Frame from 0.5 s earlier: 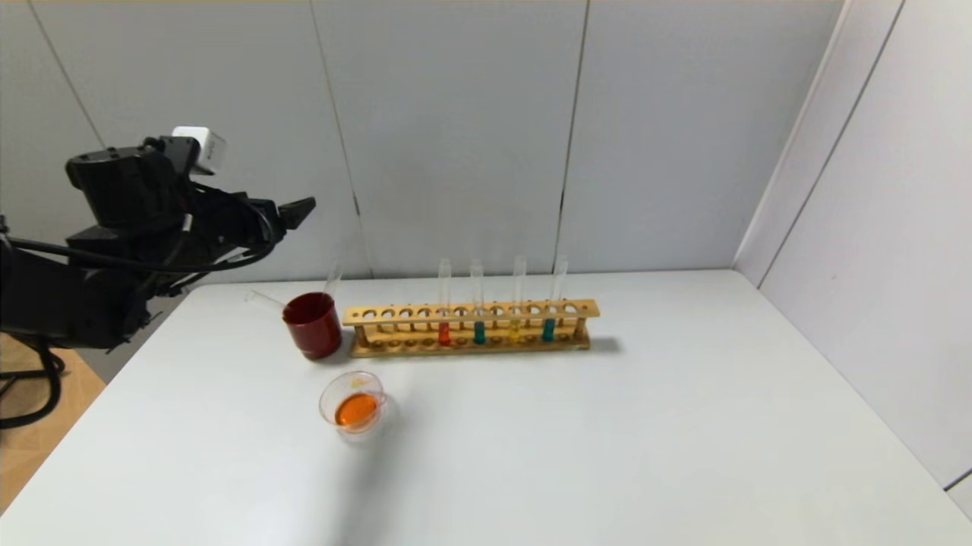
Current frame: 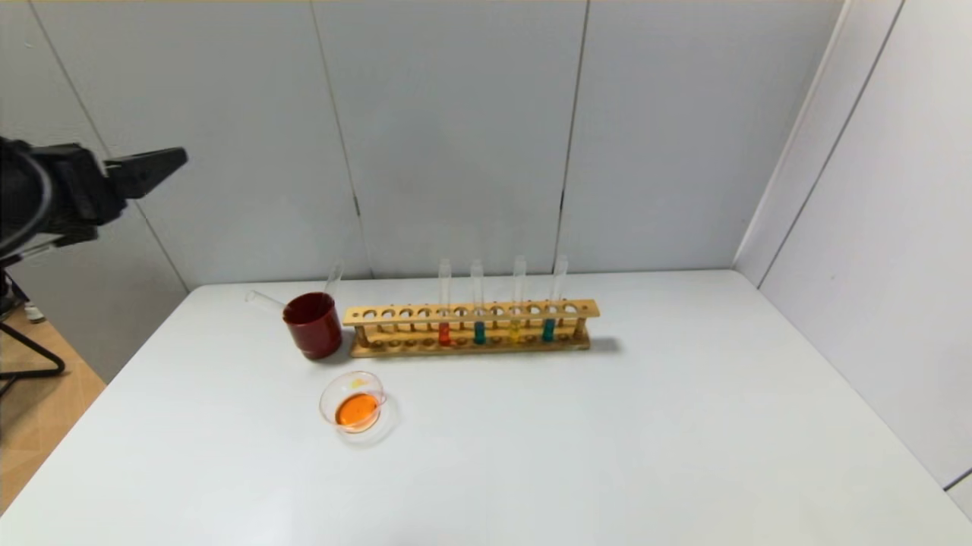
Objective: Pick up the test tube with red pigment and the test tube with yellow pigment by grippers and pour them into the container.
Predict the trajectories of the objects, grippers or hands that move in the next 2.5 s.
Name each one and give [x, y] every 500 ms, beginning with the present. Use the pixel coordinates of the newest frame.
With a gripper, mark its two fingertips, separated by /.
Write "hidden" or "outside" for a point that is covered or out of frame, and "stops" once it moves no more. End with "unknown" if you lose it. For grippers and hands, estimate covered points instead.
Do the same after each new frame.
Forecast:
robot's left gripper: [74, 157]/[169, 158] outside outside outside outside outside

